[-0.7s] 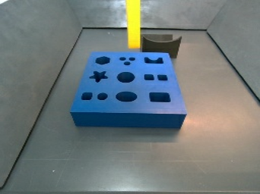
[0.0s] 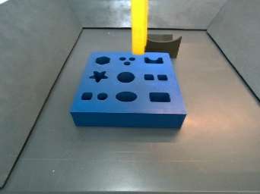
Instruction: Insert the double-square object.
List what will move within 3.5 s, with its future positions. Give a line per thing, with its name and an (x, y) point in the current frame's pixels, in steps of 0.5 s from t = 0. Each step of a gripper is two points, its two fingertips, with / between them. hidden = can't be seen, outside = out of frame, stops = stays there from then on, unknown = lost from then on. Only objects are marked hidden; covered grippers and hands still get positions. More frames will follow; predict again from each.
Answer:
yellow double-square peg: (140, 11) (145, 18) (150, 25) (155, 31) (160, 37) (164, 44) (163, 49) (161, 55)
gripper: outside outside (161, 12)/(143, 8) (163, 22)/(150, 16) (166, 23)/(157, 17) (166, 34)/(164, 27) (166, 36)/(164, 28) (162, 41)/(160, 33)

